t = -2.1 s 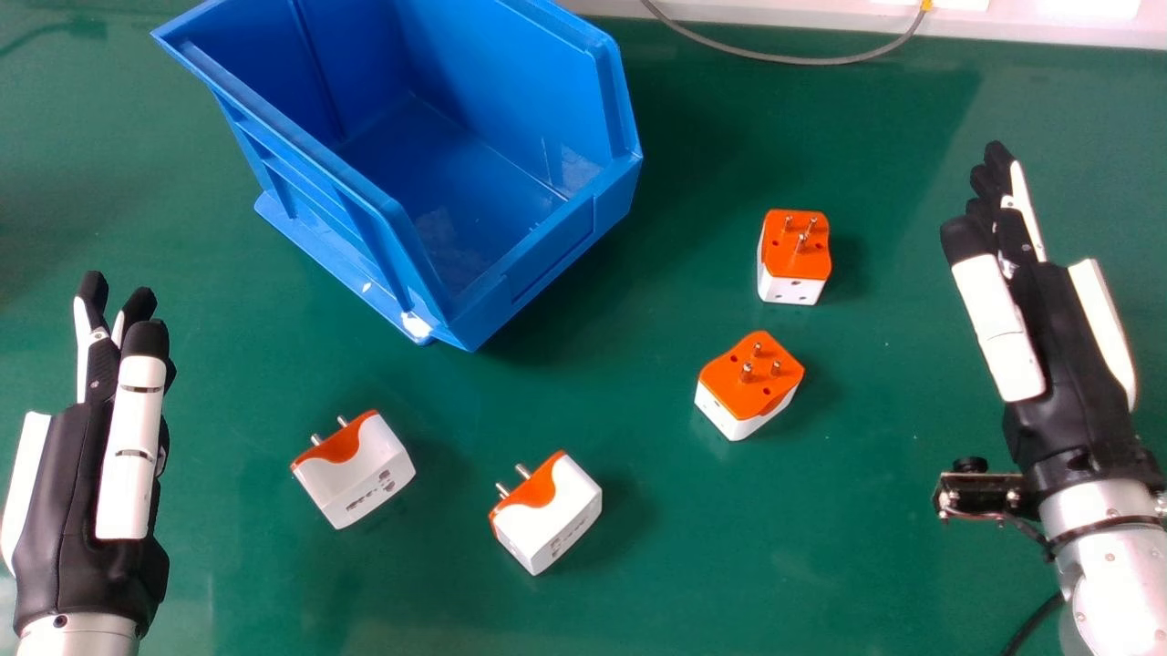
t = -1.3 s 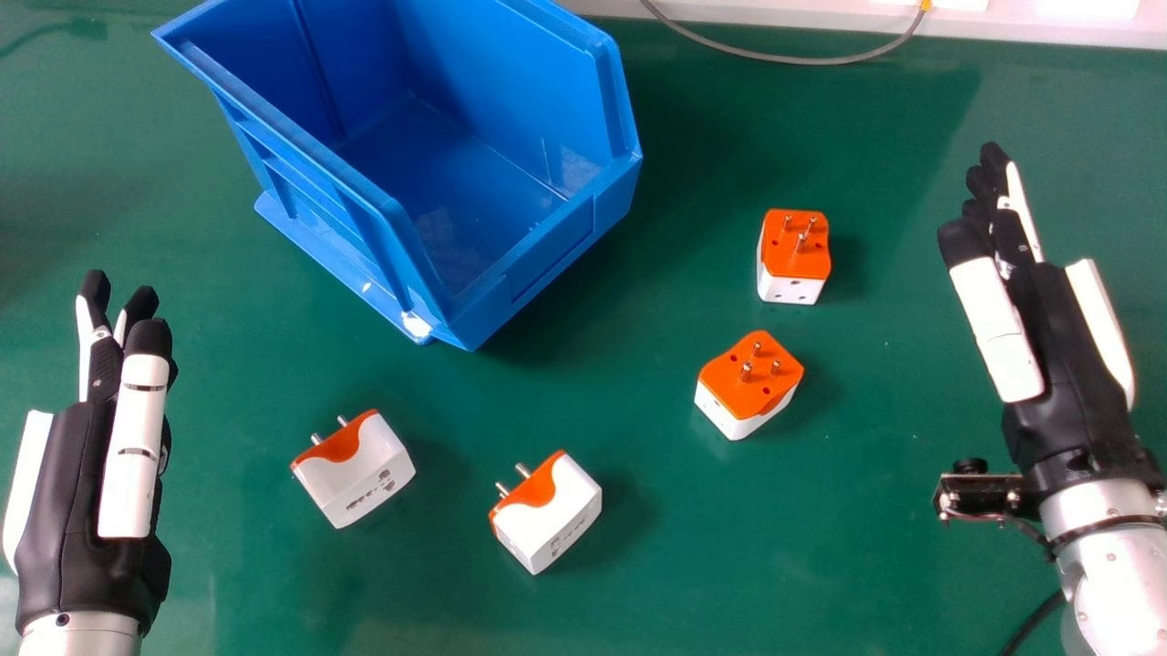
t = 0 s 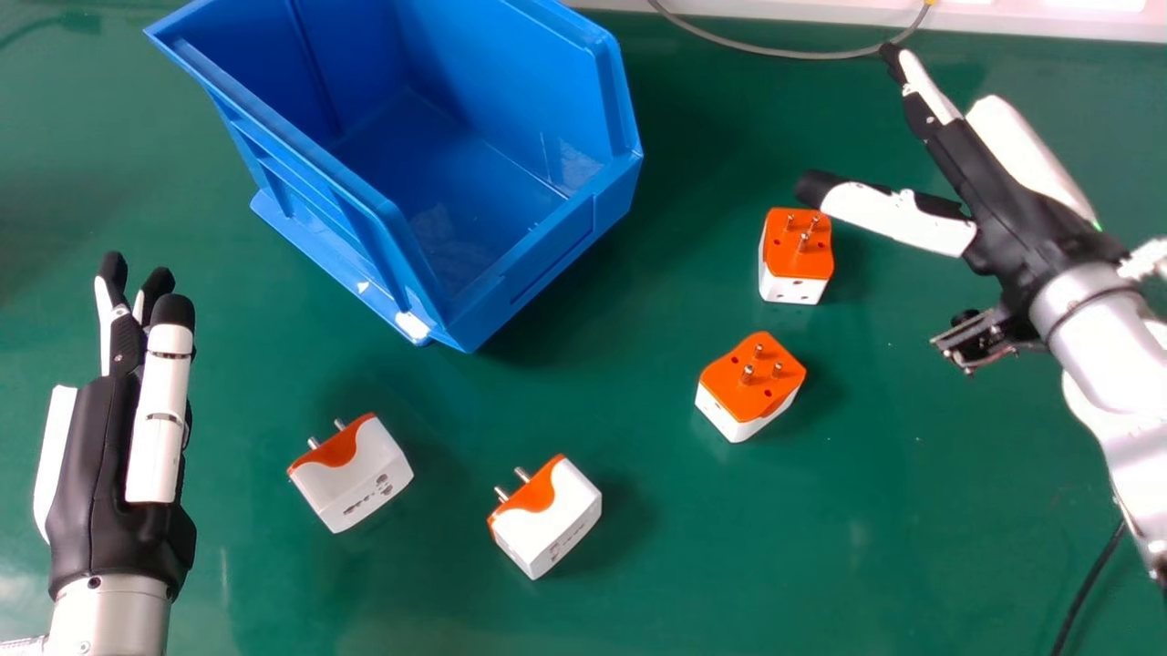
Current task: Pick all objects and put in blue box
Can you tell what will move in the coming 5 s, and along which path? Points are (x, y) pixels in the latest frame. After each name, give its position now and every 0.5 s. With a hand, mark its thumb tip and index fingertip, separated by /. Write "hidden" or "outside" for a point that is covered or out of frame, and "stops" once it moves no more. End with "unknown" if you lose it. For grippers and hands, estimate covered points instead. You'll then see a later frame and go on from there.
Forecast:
left robot hand: (173, 302)/(113, 261) (177, 302)/(113, 261) (173, 308)/(113, 266) (170, 309)/(110, 267) (168, 309)/(107, 267) (167, 310)/(108, 268) (171, 310)/(112, 269) (171, 314)/(112, 274) (167, 323)/(108, 282) (159, 338)/(100, 294) (152, 354)/(90, 306)
right robot hand: (808, 186)/(888, 51) (780, 235)/(844, 77) (791, 255)/(842, 86) (789, 278)/(824, 107) (786, 301)/(806, 129) (786, 317)/(796, 145) (792, 320)/(798, 152) (803, 331)/(804, 167) (804, 340)/(805, 185) (802, 341)/(806, 193) (796, 341)/(797, 193)

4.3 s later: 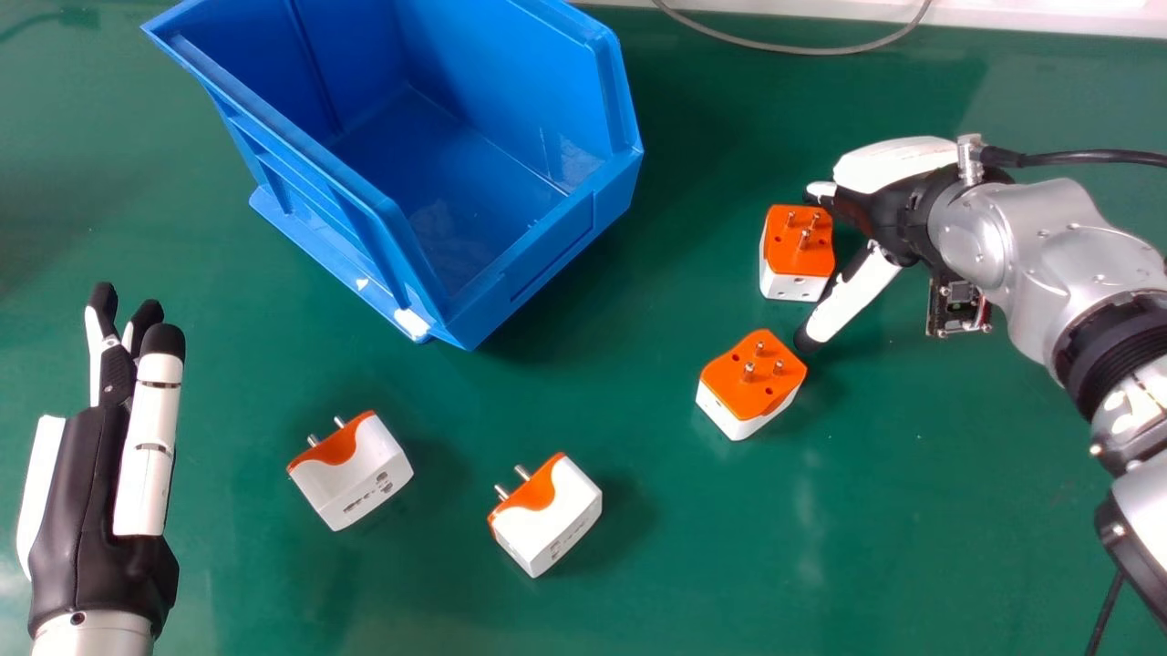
left robot hand: (162, 332)/(104, 290) (155, 348)/(94, 301) (147, 364)/(84, 312) (141, 370)/(77, 316) (139, 371)/(72, 317) (136, 373)/(67, 321) (134, 374)/(65, 323) (133, 375)/(64, 323) (131, 376)/(61, 322) stops
right robot hand: (804, 341)/(810, 193) (798, 341)/(800, 193) (792, 341)/(791, 193) (783, 337)/(782, 189) (776, 328)/(777, 183) (765, 322)/(767, 187) (770, 321)/(769, 192) (780, 321)/(774, 197) (792, 305)/(778, 199) (809, 292)/(778, 199) (824, 292)/(786, 200)

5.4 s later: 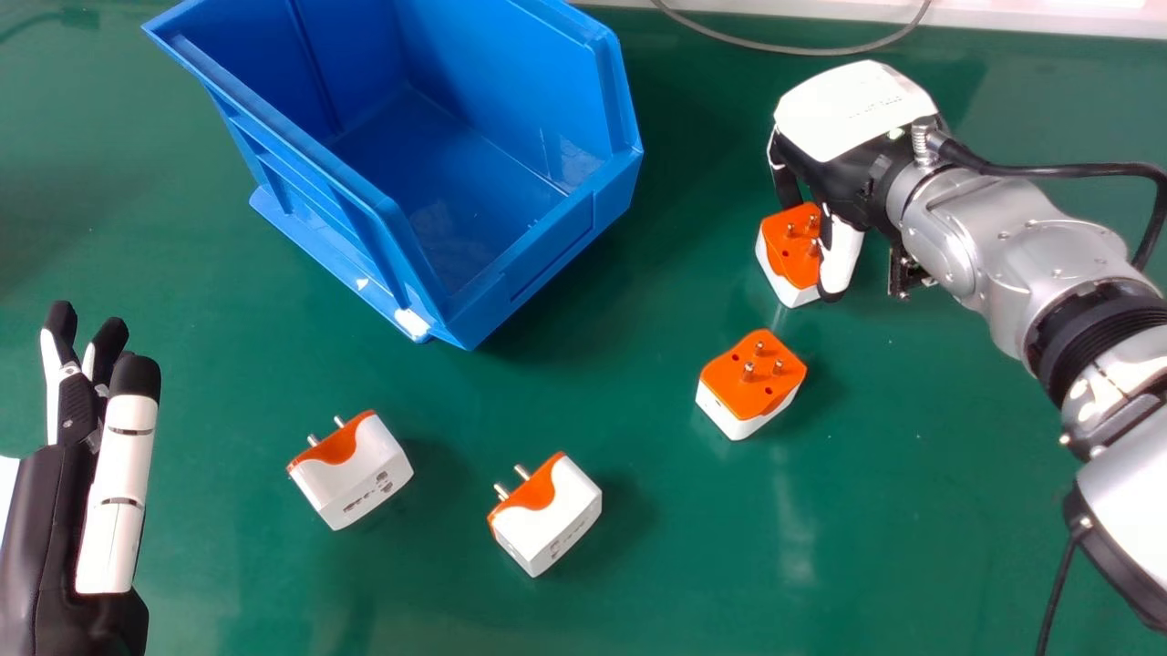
orange and white plug adapter: (797, 255) (795, 210) (793, 166) (751, 186) (667, 198) (568, 186) (470, 139) (432, 111) (438, 117) (445, 133) (433, 154)
left robot hand: (135, 363)/(62, 308) (135, 359)/(62, 308) (135, 355)/(62, 308) (142, 344)/(71, 304) (155, 332)/(85, 293) (164, 322)/(97, 283) stops
right robot hand: (830, 293)/(791, 200) (824, 255)/(796, 157) (819, 217)/(800, 113) (782, 241)/(753, 122) (707, 257)/(664, 130) (615, 246)/(560, 114) (519, 197)/(456, 67) (479, 165)/(417, 45) (482, 169)/(420, 54) (492, 185)/(424, 71) (492, 194)/(422, 62)

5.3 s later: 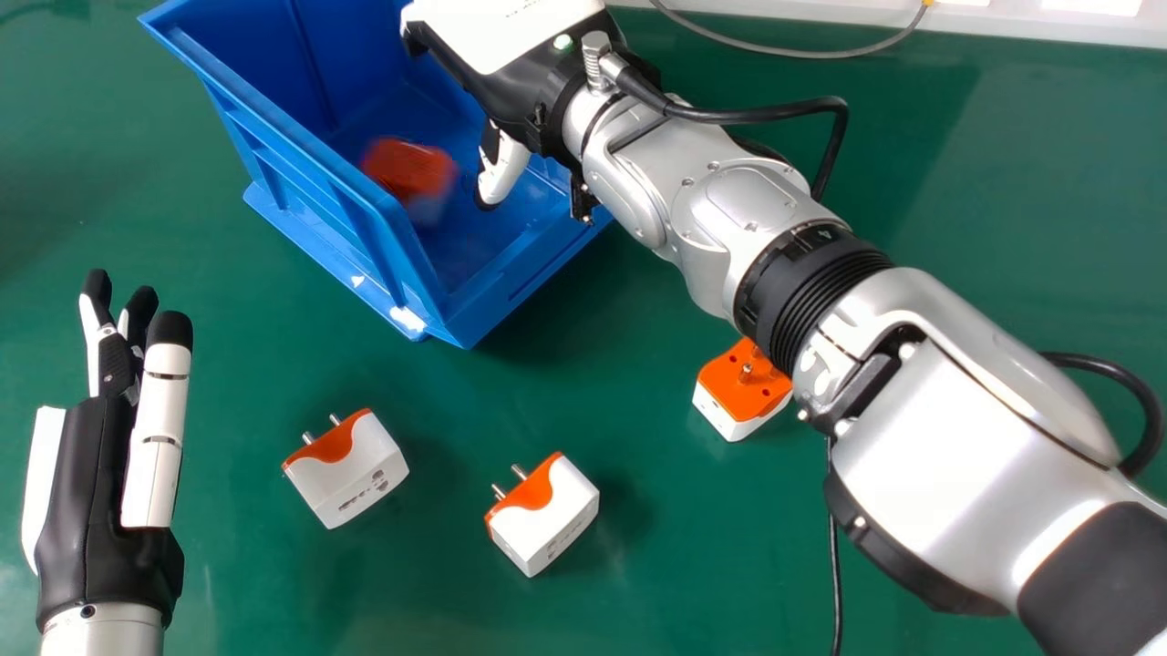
orange and white plug adapter: (408, 180) (343, 144) stops
left robot hand: (170, 319)/(98, 277) (173, 313)/(100, 272) (180, 309)/(107, 267) (188, 299)/(114, 258) (189, 288)/(115, 250) (187, 289)/(116, 252) (183, 292)/(114, 254) (181, 295)/(113, 258) (178, 295)/(111, 257) (168, 294)/(101, 255) (167, 288)/(102, 250)
right robot hand: (485, 200)/(412, 44) (458, 204)/(397, 5) (485, 178)/(450, 0) (538, 200)/(552, 0) (615, 267)/(675, 17) (675, 364)/(767, 108) (671, 429)/(771, 211) (676, 451)/(767, 269) (672, 416)/(765, 276) (671, 404)/(764, 281) (680, 412)/(766, 282)

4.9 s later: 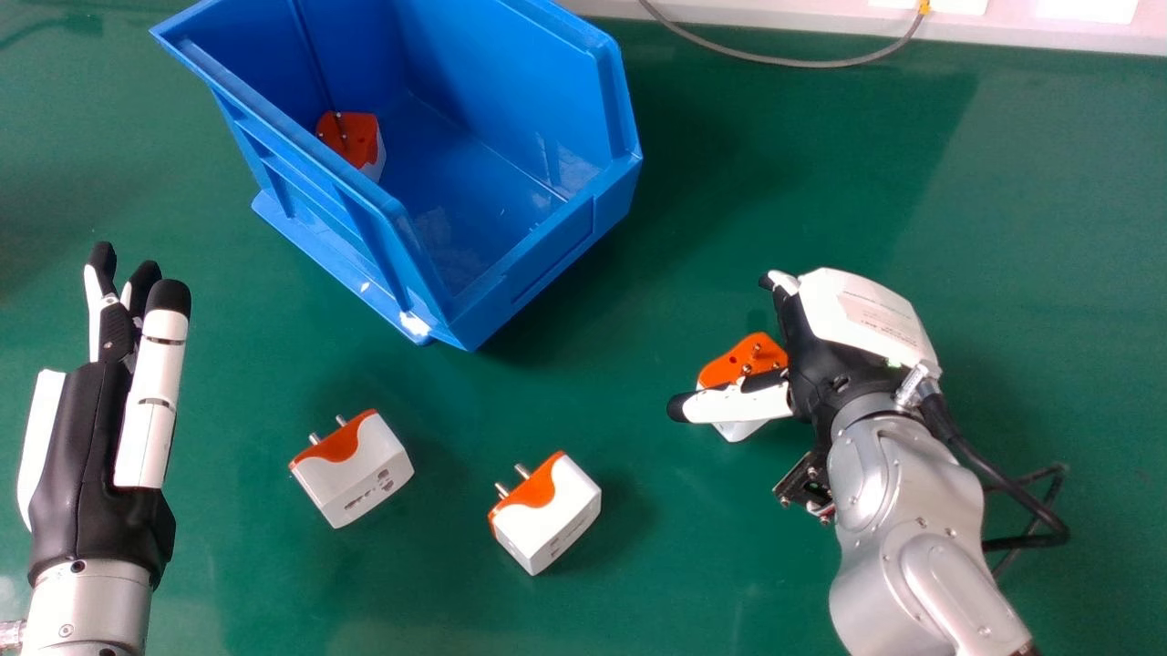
orange and white plug adapter: (749, 384) (749, 384) (749, 384) (747, 383) (744, 378) (744, 372) (743, 366) (741, 367) (734, 379) (708, 404) (715, 407)
right robot hand: (677, 408)/(764, 281) (695, 426)/(773, 287) (703, 437)/(772, 293) (704, 435)/(768, 294) (704, 429)/(761, 298) (705, 423)/(755, 304) (704, 417)/(748, 309) (697, 412)/(737, 308) (680, 411)/(713, 311) (656, 434)/(677, 321) (664, 438)/(678, 314)

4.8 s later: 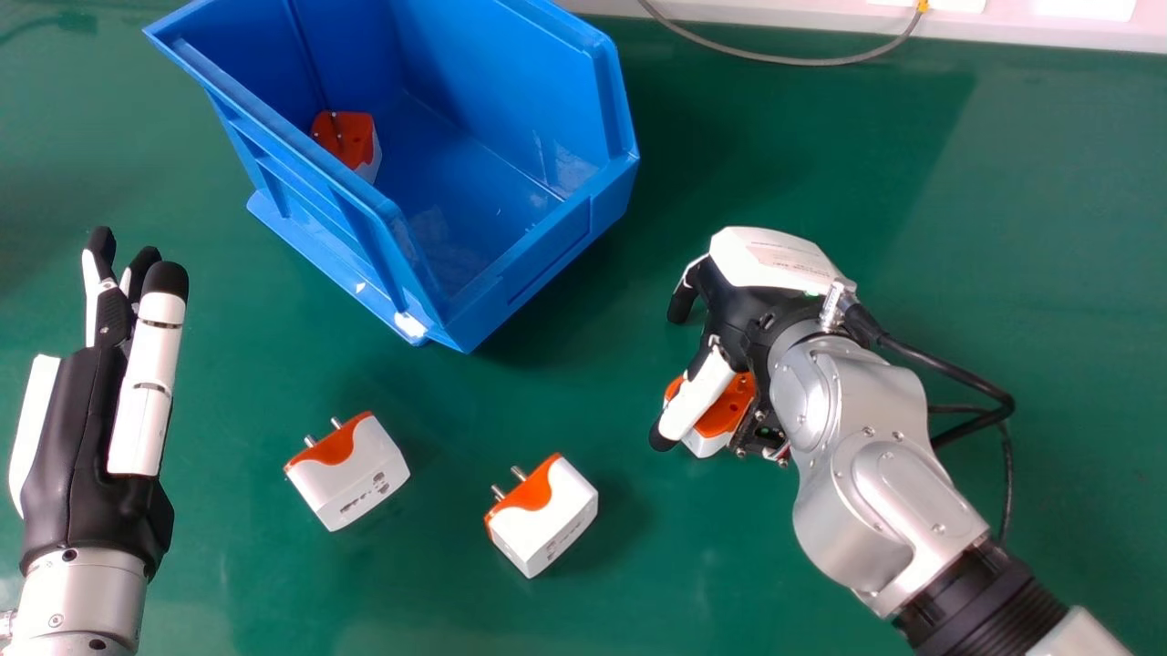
orange and white plug adapter: (711, 408) (721, 406) (731, 405) (740, 403) (757, 353) (756, 315) (751, 281) (719, 245) (625, 187) (502, 118) (441, 110)
right robot hand: (660, 439)/(675, 315) (669, 437)/(682, 311) (678, 435)/(689, 307) (687, 434)/(697, 302) (715, 393)/(700, 274) (717, 361)/(702, 249) (713, 332)/(703, 225) (682, 304)/(672, 192) (590, 255)/(569, 130) (467, 188)/(438, 57) (412, 175)/(372, 52)

